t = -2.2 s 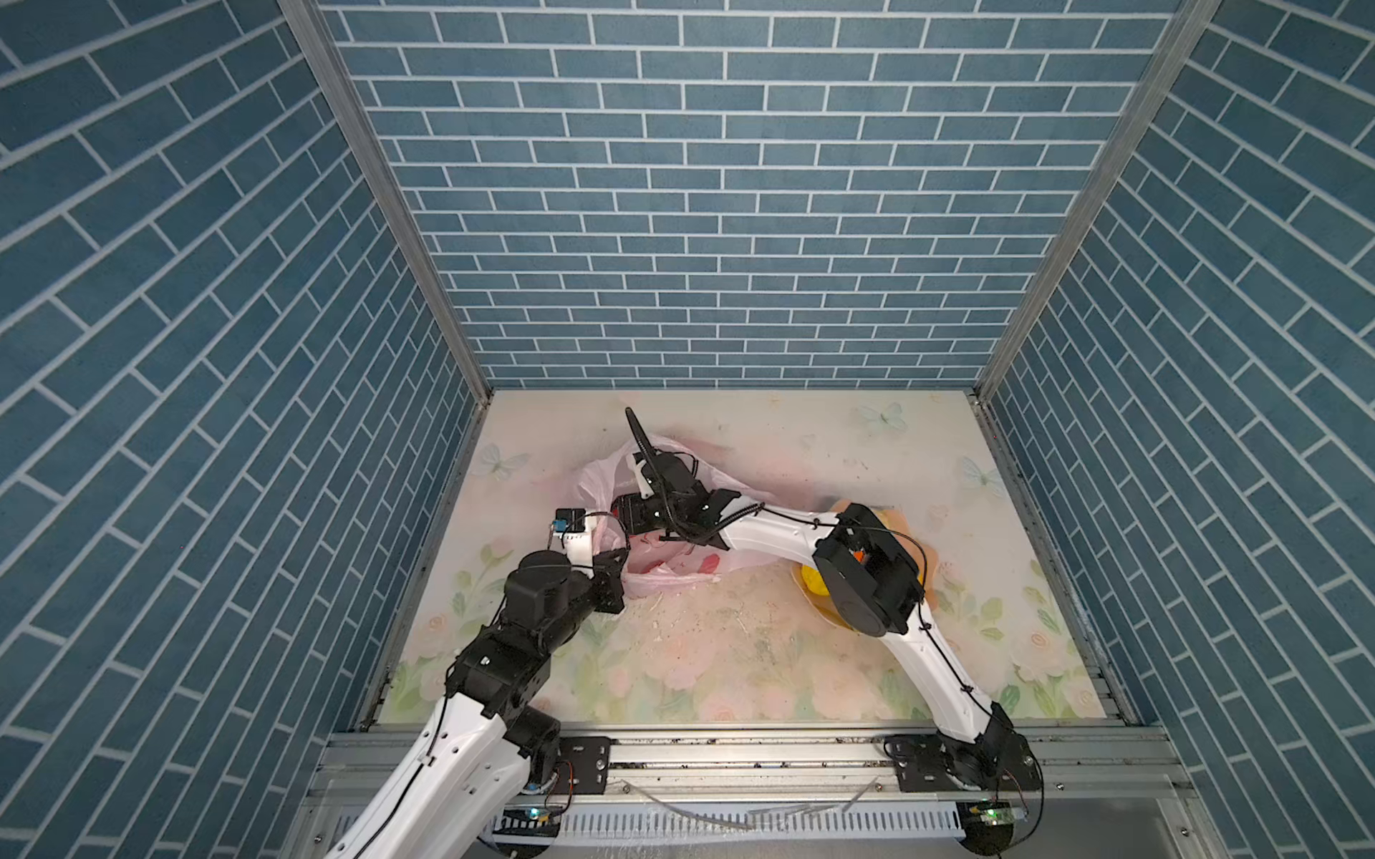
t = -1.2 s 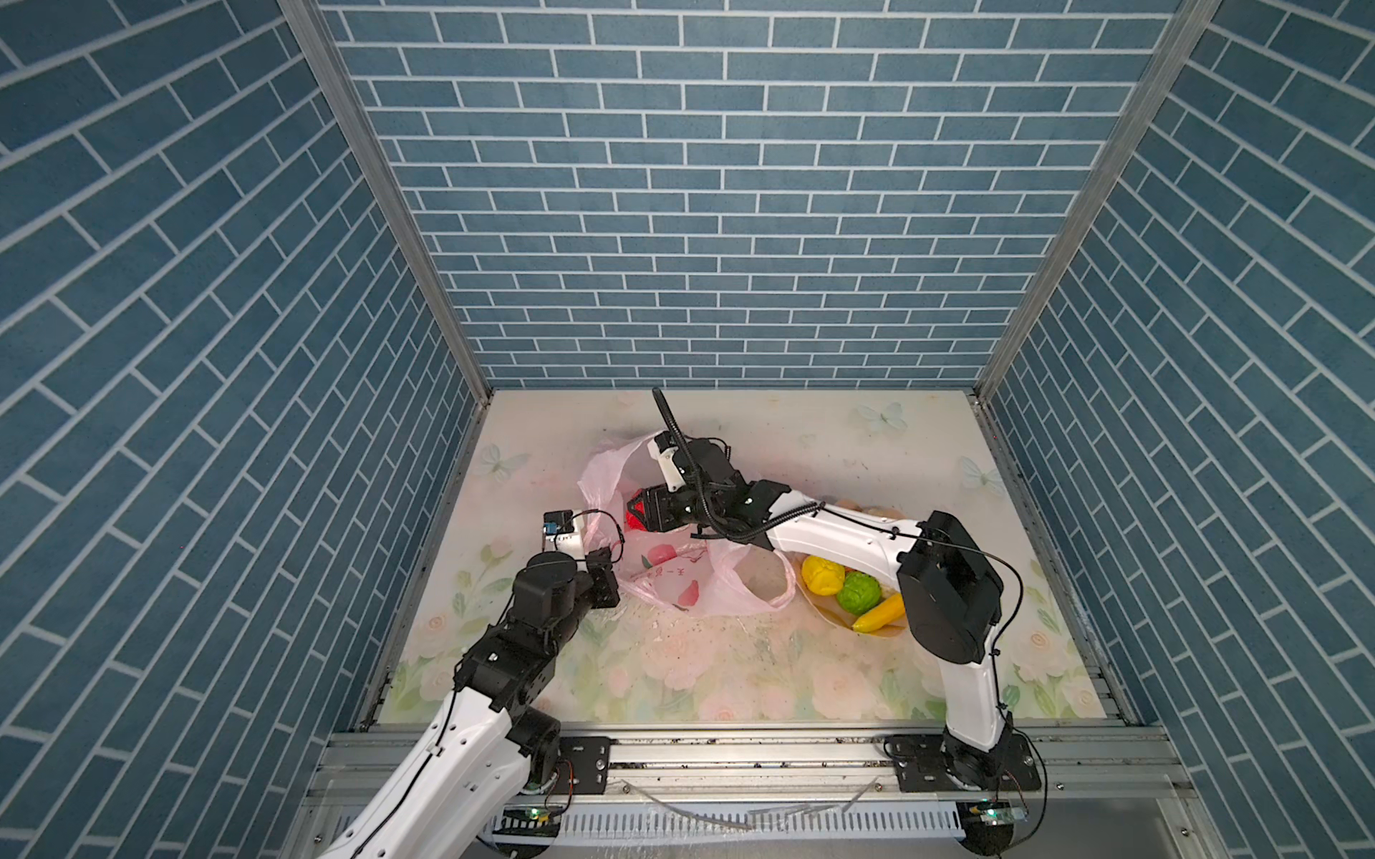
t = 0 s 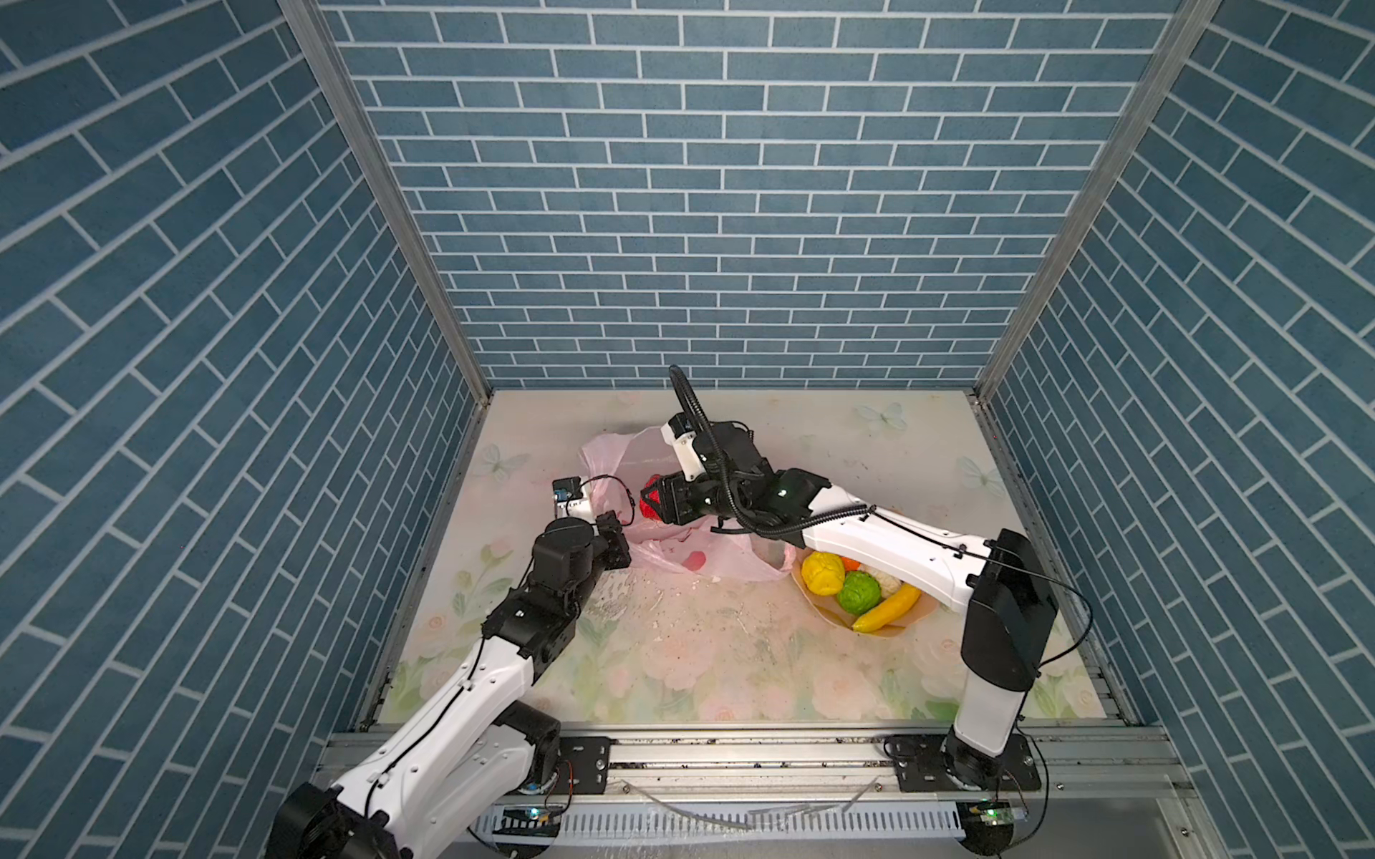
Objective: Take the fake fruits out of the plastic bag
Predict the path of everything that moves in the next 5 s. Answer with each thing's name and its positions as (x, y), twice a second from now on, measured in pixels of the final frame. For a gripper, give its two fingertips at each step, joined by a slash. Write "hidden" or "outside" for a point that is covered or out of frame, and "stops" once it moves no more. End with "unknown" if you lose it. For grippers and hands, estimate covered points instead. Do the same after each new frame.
red fake apple: (657, 498) (692, 482) (755, 486) (803, 491) (816, 498) (829, 505) (838, 511) hidden hidden hidden hidden
pink plastic bag: (677, 507) (684, 499) (684, 485) (674, 472) stops
robot's left gripper: (613, 513)/(614, 513) (624, 503)/(626, 503) (619, 481)/(623, 480) (605, 455)/(608, 454) (608, 457)/(626, 450) (579, 480)/(618, 465) (572, 477)/(623, 466) (572, 486)/(628, 482) stops
robot's right gripper: (642, 495)/(670, 484) (677, 479)/(706, 467) (742, 483)/(773, 473) (791, 489)/(824, 480) (808, 497)/(841, 491) (816, 499)/(848, 495) (827, 500)/(858, 498) (825, 514)/(856, 513) stops

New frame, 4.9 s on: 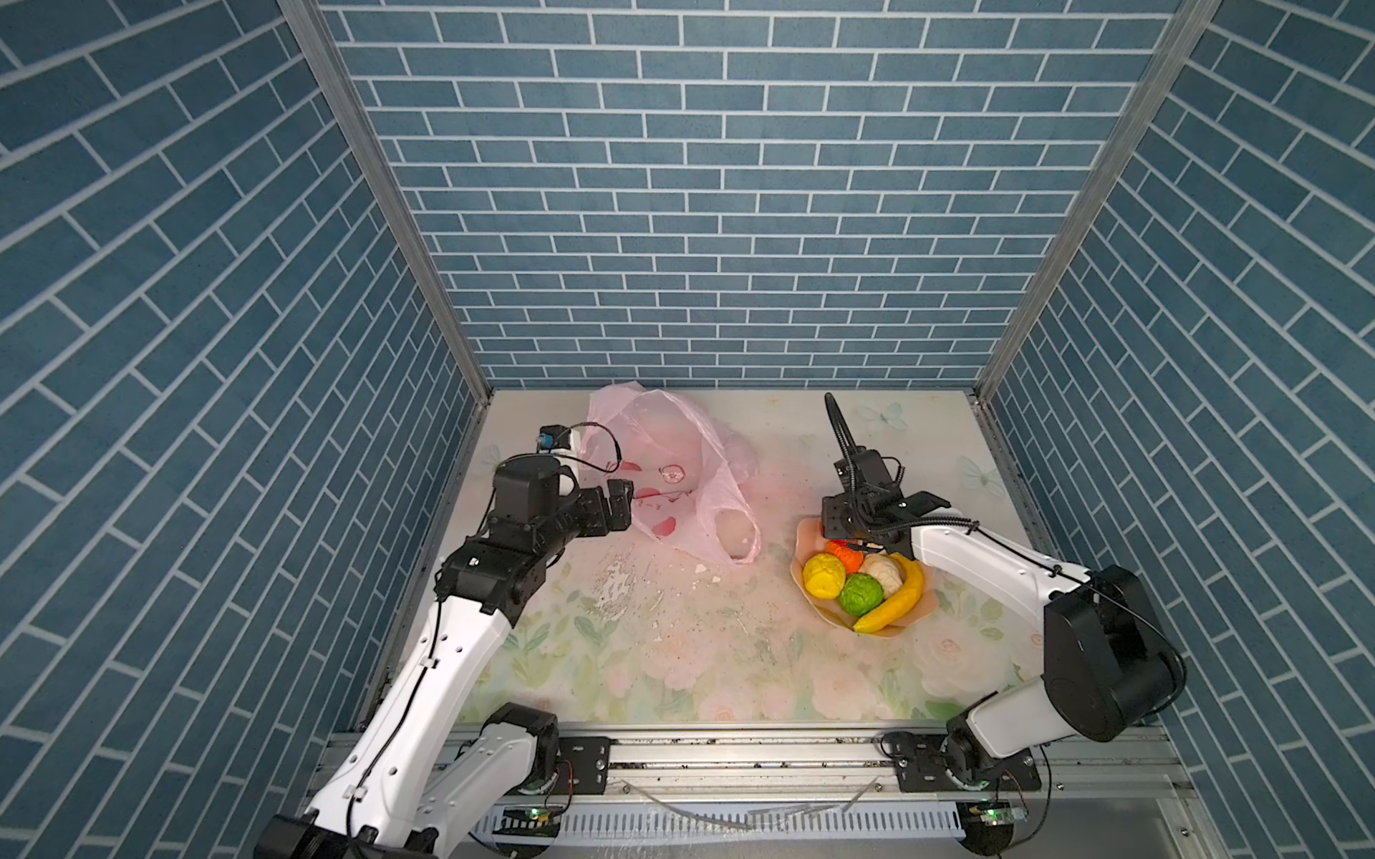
robot's left gripper: (575, 489)/(631, 485) (576, 489)/(631, 485) (577, 489)/(632, 486) (578, 489)/(633, 486) (581, 489)/(635, 486) (582, 489)/(636, 487) (579, 485)/(634, 485) (578, 479)/(634, 483) (524, 515)/(587, 504) (486, 555)/(548, 529) (489, 540)/(551, 521)
robot's right gripper: (825, 516)/(854, 516) (824, 516)/(854, 516) (824, 516)/(854, 516) (822, 515)/(856, 516) (820, 513)/(857, 514) (820, 508)/(857, 509) (840, 499)/(881, 501) (864, 505)/(910, 510) (901, 508)/(953, 517) (931, 513)/(991, 532) (945, 492)/(1002, 515)

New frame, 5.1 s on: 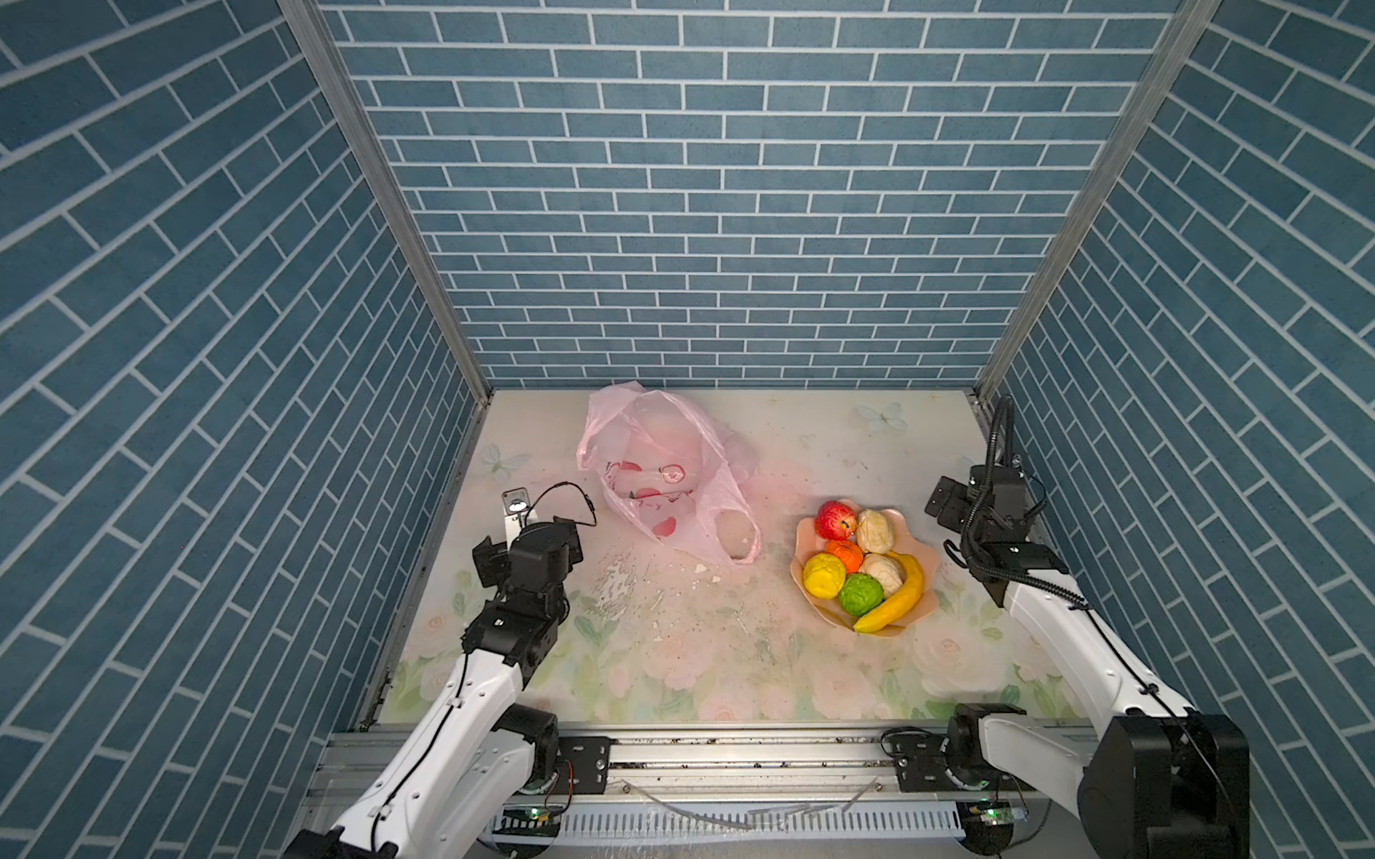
robot's left gripper: (492, 537)/(554, 520) (504, 520)/(561, 510) (511, 515)/(566, 508) (517, 510)/(571, 503) (524, 509)/(577, 504) stops
robot's right gripper: (947, 488)/(1003, 511) (946, 482)/(1004, 500) (939, 488)/(997, 500) (937, 488)/(994, 501) (934, 493)/(991, 505) (938, 494)/(994, 507) (938, 501)/(992, 515) (936, 502)/(990, 516) stops

